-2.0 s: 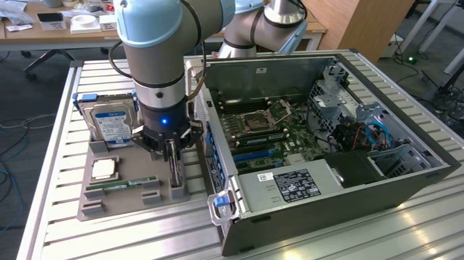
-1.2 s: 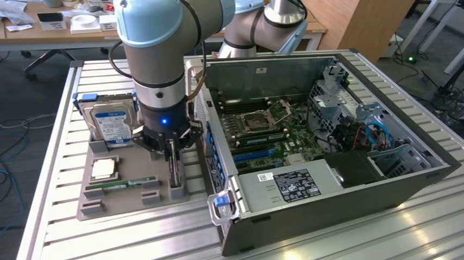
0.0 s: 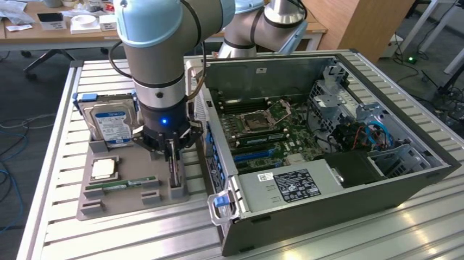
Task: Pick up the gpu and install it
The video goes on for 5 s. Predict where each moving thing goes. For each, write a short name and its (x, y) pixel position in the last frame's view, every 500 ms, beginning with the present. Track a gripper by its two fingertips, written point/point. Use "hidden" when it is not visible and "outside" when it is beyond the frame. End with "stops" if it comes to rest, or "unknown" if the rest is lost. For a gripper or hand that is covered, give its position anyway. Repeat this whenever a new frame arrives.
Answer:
graphics card: (173, 160) (173, 159) (173, 158) (173, 158) (173, 157) (173, 155) (172, 153) (172, 151) (171, 148) (171, 143) (170, 138)
gripper: (176, 158)/(168, 159) (176, 158)/(168, 159) (176, 158)/(168, 159) (176, 158)/(168, 159) (176, 156)/(168, 157) (176, 153)/(168, 154) (176, 151)/(167, 152) (175, 149)/(167, 150) (175, 147)/(167, 148) (175, 144)/(166, 145) (174, 139)/(166, 140)

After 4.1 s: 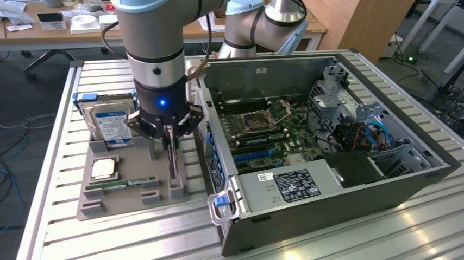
graphics card: (171, 148) (170, 142) (170, 136) (169, 131) (168, 125) (167, 117) (166, 109) (165, 101) (164, 93) (164, 86) (164, 83)
gripper: (175, 146)/(167, 147) (175, 143)/(166, 144) (174, 137)/(165, 138) (174, 131)/(164, 132) (173, 123)/(163, 124) (172, 116)/(162, 116) (171, 107)/(161, 108) (170, 99)/(160, 100) (170, 90)/(159, 91) (169, 84)/(158, 84) (169, 84)/(158, 84)

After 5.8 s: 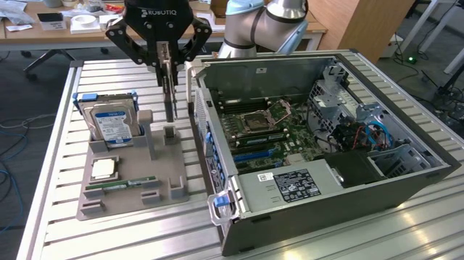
graphics card: (167, 83) (176, 82) (185, 81) (193, 81) (199, 80) (205, 80) (214, 79) (222, 78) (230, 78) (238, 78) (247, 77)
gripper: (173, 83)/(162, 84) (179, 83)/(169, 83) (188, 82)/(178, 82) (195, 81)/(185, 82) (201, 81)/(190, 81) (207, 80)/(197, 81) (214, 80)/(204, 80) (222, 79)/(212, 80) (230, 78)/(220, 79) (238, 78)/(229, 78) (246, 77)/(237, 77)

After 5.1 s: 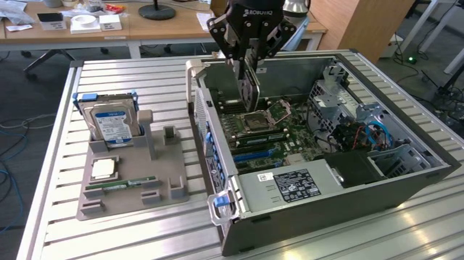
graphics card: (249, 77) (256, 77) (263, 76) (269, 76) (276, 75) (283, 75) (290, 74) (295, 74) (299, 73) (302, 73) (305, 73)
gripper: (248, 77)/(239, 77) (256, 76)/(247, 76) (262, 75)/(253, 76) (268, 75)/(259, 75) (275, 74)/(266, 75) (283, 74)/(274, 74) (289, 73)/(281, 73) (294, 73)/(286, 73) (298, 72)/(290, 73) (302, 72)/(294, 72) (306, 72)/(298, 72)

